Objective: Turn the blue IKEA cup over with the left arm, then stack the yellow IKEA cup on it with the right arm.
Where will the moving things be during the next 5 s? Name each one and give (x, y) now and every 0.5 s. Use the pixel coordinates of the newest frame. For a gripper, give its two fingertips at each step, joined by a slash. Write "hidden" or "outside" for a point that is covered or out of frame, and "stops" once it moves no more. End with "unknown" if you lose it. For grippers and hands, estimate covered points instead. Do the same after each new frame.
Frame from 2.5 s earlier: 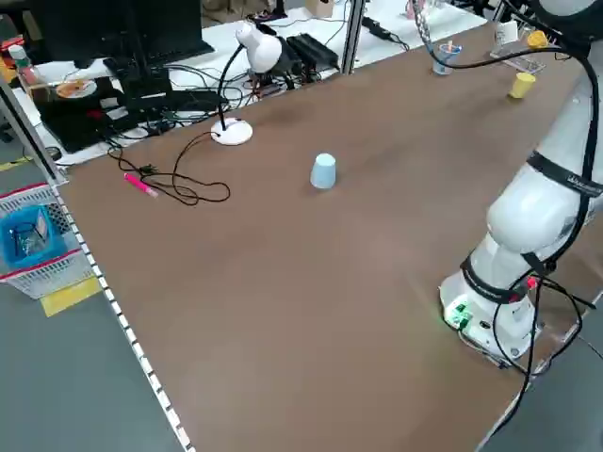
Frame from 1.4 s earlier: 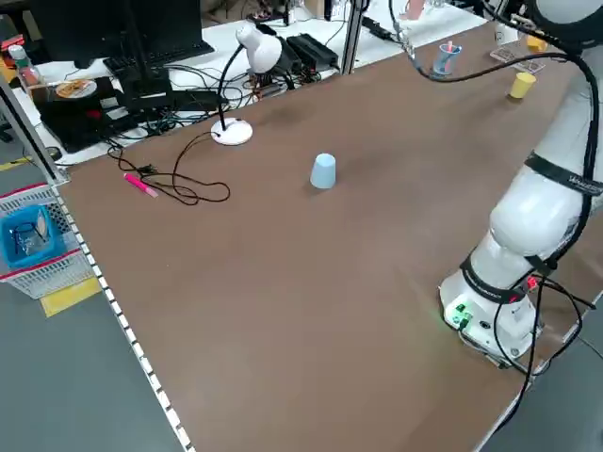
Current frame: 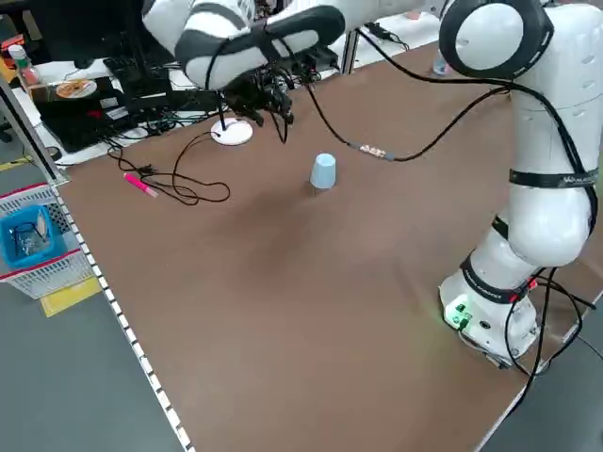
light blue plastic cup: (323, 171) (323, 171) (323, 171) (323, 171) (323, 171) (324, 171) (324, 171) (324, 167) (325, 157) (335, 122) (348, 82)
left gripper: (291, 121)/(262, 123) (306, 148)/(284, 137) (314, 162)/(295, 146) (320, 172)/(304, 155) (326, 181)/(312, 162) (330, 180)/(316, 164) (335, 180)/(320, 165) (337, 176)/(322, 162) (336, 168)/(321, 152) (345, 133)/(332, 117) (357, 93)/(345, 75)

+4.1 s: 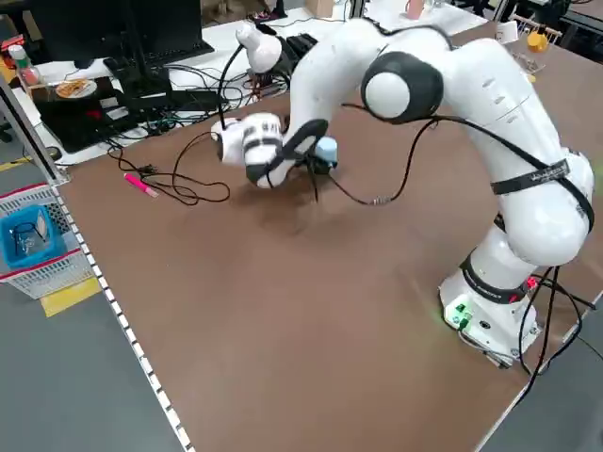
light blue plastic cup: (325, 154) (338, 114) (351, 73) (372, 67) (394, 60) (416, 54) (425, 76) (432, 89) (439, 102) (442, 108) (444, 112)
left gripper: (335, 166)/(321, 150) (347, 125)/(334, 108) (359, 85)/(348, 67) (378, 78)/(370, 58) (397, 71)/(392, 50) (416, 64)/(415, 41) (423, 89)/(426, 66) (429, 101)/(434, 78) (435, 112)/(443, 90) (437, 117)/(445, 96) (438, 120)/(446, 100)

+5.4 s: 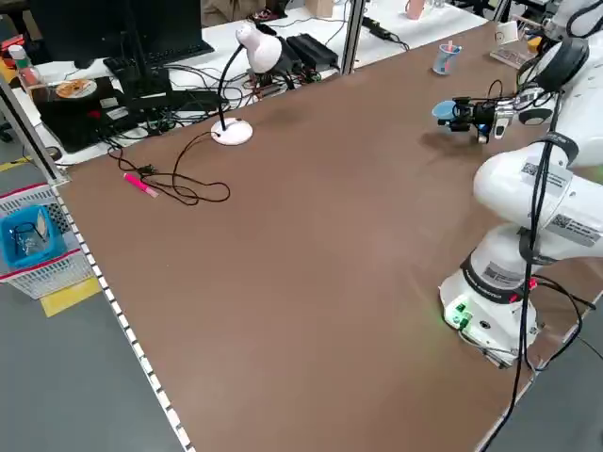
yellow plastic cup: hidden hidden hidden (518, 71) hidden (505, 53) (490, 54) (471, 56) (457, 73) (454, 84) (454, 92)
left gripper: (439, 122)/(447, 104) (440, 122)/(445, 103) (440, 122)/(444, 102) (447, 110)/(449, 89) (454, 80)/(454, 56) (429, 50)/(422, 21) outside outside outside outside outside
right gripper: (524, 77)/(535, 79) (524, 70)/(532, 73) (523, 63)/(529, 66) (521, 57)/(526, 60) (516, 50)/(521, 53) (511, 42)/(515, 44) (495, 42)/(500, 44) (477, 44)/(481, 47) (462, 59)/(466, 62) (459, 71)/(463, 74) (459, 80)/(463, 83)

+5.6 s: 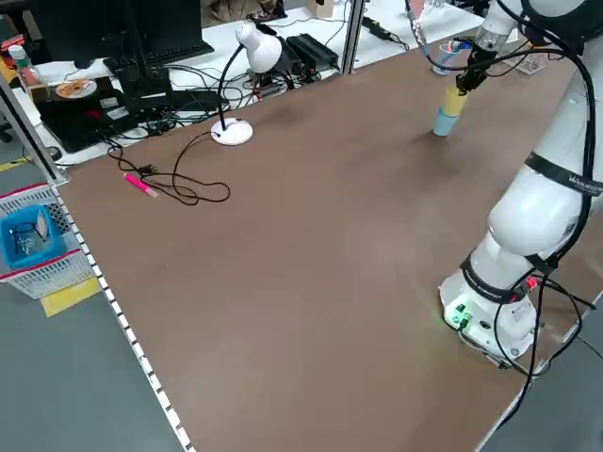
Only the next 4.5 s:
yellow plastic cup: (453, 102) (451, 104) (449, 110) (447, 116) stops
right gripper: (459, 91)/(463, 95) (456, 89)/(460, 100) (453, 84)/(464, 89) (450, 79)/(469, 77) (463, 59)/(480, 54) (474, 42)/(488, 36) outside outside outside outside

